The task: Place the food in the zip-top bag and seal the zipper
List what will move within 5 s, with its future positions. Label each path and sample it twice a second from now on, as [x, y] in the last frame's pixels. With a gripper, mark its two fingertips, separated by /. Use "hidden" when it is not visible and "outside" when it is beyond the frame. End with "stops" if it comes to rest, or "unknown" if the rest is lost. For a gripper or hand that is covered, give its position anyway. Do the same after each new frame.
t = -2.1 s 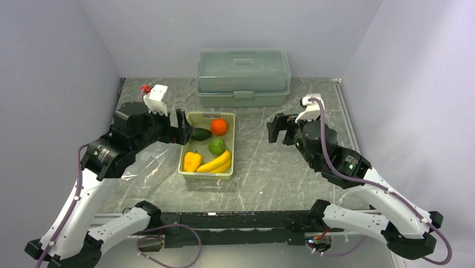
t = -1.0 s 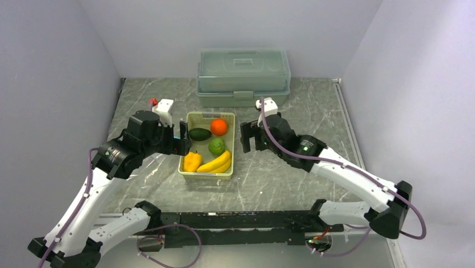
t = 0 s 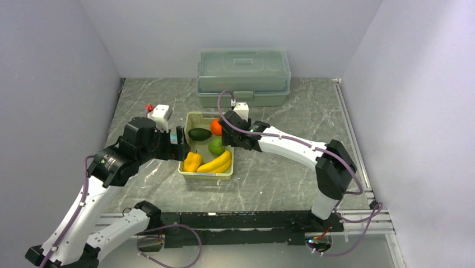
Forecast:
pale green basket: [208, 145] [208, 145] [209, 145] [218, 144] [237, 142] [255, 141] [260, 141] stops
orange: [219, 127] [219, 127] [218, 127] [226, 125] [243, 123] [258, 121] [262, 122] [265, 124] [270, 127] stops
dark green avocado: [200, 134] [200, 134] [199, 135] [208, 134] [226, 132] [242, 132] [245, 132] stops
round green fruit: [217, 146] [217, 146] [217, 146] [226, 145] [244, 143] [261, 141] [265, 142] stops
yellow bananas: [217, 164] [217, 164] [217, 164] [228, 162] [248, 159] [267, 158] [270, 158] stops
yellow bell pepper: [192, 161] [192, 161] [194, 163] [204, 162] [224, 160] [242, 160] [246, 159] stops
robot's right gripper: [226, 140]/[240, 139] [228, 144]/[237, 144] [233, 146]/[235, 146] [242, 143]/[243, 143] [264, 142]/[264, 142] [279, 136]/[280, 136] [285, 138]/[285, 138] [284, 138]/[290, 137] [280, 130]/[289, 130] [245, 118]/[255, 117] [210, 115]/[221, 113]

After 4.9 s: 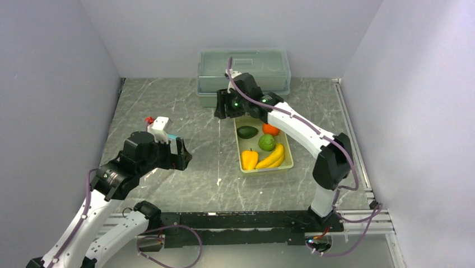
clear zip-top bag with blue zipper: [151, 158] [151, 158] [151, 158] [151, 158] [151, 158] [151, 158] [151, 157] [152, 155] [156, 149] [166, 142] [181, 133]
robot's left gripper: [170, 152]/[191, 156] [168, 151]/[189, 155] [167, 151]/[188, 156] [167, 151]/[188, 155] [167, 151]/[188, 155] [167, 151]/[188, 155] [167, 151]/[189, 155] [167, 151]/[189, 155] [163, 150]/[185, 153] [157, 150]/[179, 151] [152, 149]/[175, 150]
robot's right gripper: [215, 115]/[225, 113] [183, 119]/[193, 118] [167, 128]/[178, 128] [162, 130]/[173, 131] [158, 135]/[168, 135] [160, 142]/[168, 142] [164, 150]/[166, 150] [167, 151]/[168, 151] [168, 144]/[168, 144] [180, 138]/[180, 138] [194, 128]/[194, 128]

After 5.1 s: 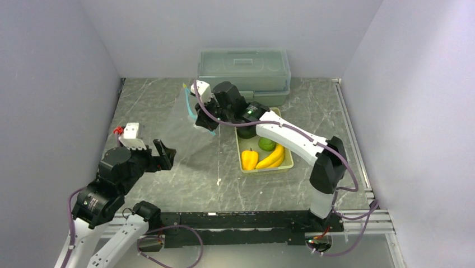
clear zip-top bag with blue zipper: [186, 130] [188, 133] [187, 146] [187, 155] [187, 158] [186, 163] [187, 164] [189, 162] [190, 160] [191, 155] [189, 154]
robot's left gripper: [152, 149]/[175, 149] [147, 139]/[171, 138] [152, 121]/[177, 123] [163, 122]/[187, 131] [175, 130]/[196, 143] [181, 129]/[200, 143] [184, 131]/[199, 142] [190, 138]/[203, 148] [193, 139]/[194, 140] [184, 122]/[184, 123] [176, 122]/[177, 122]
robot's right gripper: [197, 123]/[197, 123] [205, 123]/[205, 123] [213, 141]/[213, 140] [211, 143]/[211, 143] [212, 146]/[211, 145] [212, 145]/[212, 145] [214, 148]/[214, 148] [216, 147]/[216, 147] [217, 148]/[217, 148] [217, 155]/[216, 155] [210, 163]/[210, 163]

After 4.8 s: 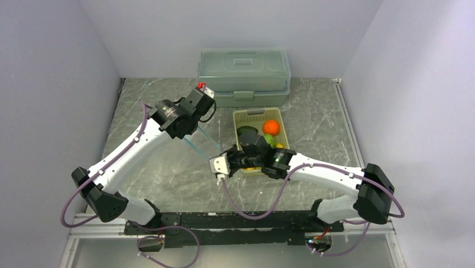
clear zip-top bag with blue zipper: [191, 153] [187, 155] [186, 154] [185, 152] [184, 152] [184, 151] [183, 151] [183, 147] stops
robot's left gripper: [179, 122]/[179, 122] [175, 123]/[175, 123] [175, 125]/[175, 125] [178, 128]/[178, 128] [174, 126]/[174, 126] [172, 125]/[172, 125] [172, 123]/[172, 123] [168, 121]/[168, 121] [167, 121]/[167, 121] [171, 126]/[171, 126] [172, 130]/[172, 130]
robot's right gripper: [213, 160]/[213, 160] [207, 168]/[207, 168] [205, 169]/[205, 166] [190, 158]/[189, 153] [194, 163]/[194, 163] [195, 173]/[195, 172] [198, 172]/[197, 168] [208, 154]/[208, 144] [223, 135]/[229, 121] [240, 137]/[258, 120] [248, 143]/[270, 135]

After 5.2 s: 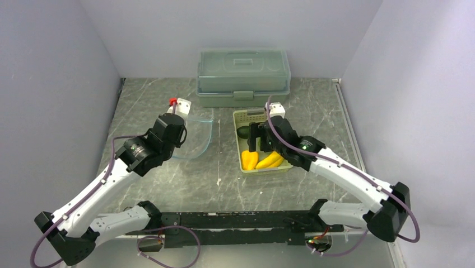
yellow bell pepper: [249, 159] [249, 159] [249, 159] [251, 151] [252, 144] [251, 137] [232, 134] [213, 132] [202, 136] [199, 139] [190, 146]
robot's right gripper: [249, 141]/[269, 138] [247, 151]/[266, 152] [244, 154]/[262, 156] [245, 156]/[257, 158] [255, 148]/[266, 150] [250, 131]/[261, 133] [230, 128]/[240, 129] [213, 127]/[223, 128] [202, 129]/[211, 131] [198, 130]/[209, 132] [196, 129]/[210, 131]

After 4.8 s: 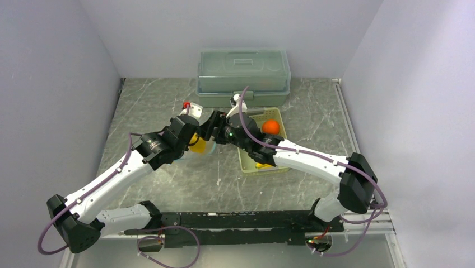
round green fruit: hidden hidden hidden [266, 142] [266, 142] [265, 142] [264, 142] [266, 137] [250, 133] [227, 133] [205, 135]
yellow bell pepper: [197, 143] [182, 150] stops
robot's right gripper: [196, 129]/[210, 131] [198, 128]/[212, 130] [220, 128]/[234, 129] [249, 126]/[266, 127] [257, 135]/[274, 134] [259, 141]/[275, 140] [259, 140]/[272, 140] [261, 134]/[273, 134] [254, 128]/[267, 127] [225, 135]/[236, 131] [203, 135]/[214, 130]

